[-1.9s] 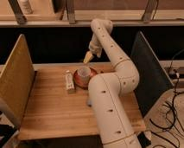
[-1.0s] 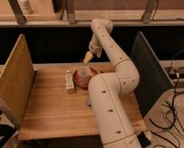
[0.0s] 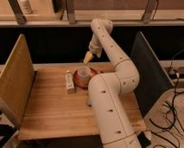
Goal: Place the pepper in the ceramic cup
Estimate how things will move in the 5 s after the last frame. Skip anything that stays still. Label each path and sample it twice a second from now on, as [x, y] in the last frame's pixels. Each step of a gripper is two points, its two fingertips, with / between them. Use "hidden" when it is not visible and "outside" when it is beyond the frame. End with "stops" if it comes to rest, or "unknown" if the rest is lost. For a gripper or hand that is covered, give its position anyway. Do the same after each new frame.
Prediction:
robot's right gripper: [86, 65]/[96, 58] [89, 62]/[100, 55] [96, 59]/[107, 51] [100, 66]/[107, 56] [100, 66]/[107, 56] [98, 70]/[105, 61] [100, 72]/[108, 64] [101, 72]/[108, 64] [108, 73]/[115, 64] [105, 77]/[112, 68] [103, 78]/[110, 68]

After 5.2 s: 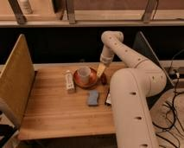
robot's right gripper: [99, 78]/[105, 68] [101, 78]/[107, 69] [103, 78]/[110, 69] [104, 77]/[111, 68] [106, 72]/[115, 63] [105, 74]/[114, 64] [101, 77]/[109, 67] [98, 80]/[106, 70] [98, 82]/[107, 73] [98, 83]/[106, 74] [98, 84]/[105, 77]

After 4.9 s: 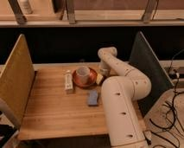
dark red pepper: [103, 79] [104, 77] [107, 72] [111, 61] [111, 50] [109, 50] [105, 51] [93, 52] [83, 56] [79, 60] [77, 61]
robot's right gripper: [97, 84]/[105, 76] [101, 80]/[104, 77] [107, 74]/[107, 73] [110, 61]/[111, 61] [111, 51]/[112, 51] [106, 52]/[106, 51] [104, 52]/[105, 51] [91, 52]/[92, 51] [81, 59]/[81, 58] [74, 62]/[74, 61] [71, 64]/[71, 64]

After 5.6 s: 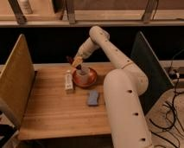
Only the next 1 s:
dark red pepper: [74, 63] [77, 62] [78, 61]
robot's right gripper: [73, 64]/[73, 64] [76, 63]/[76, 61] [75, 67]/[77, 57]

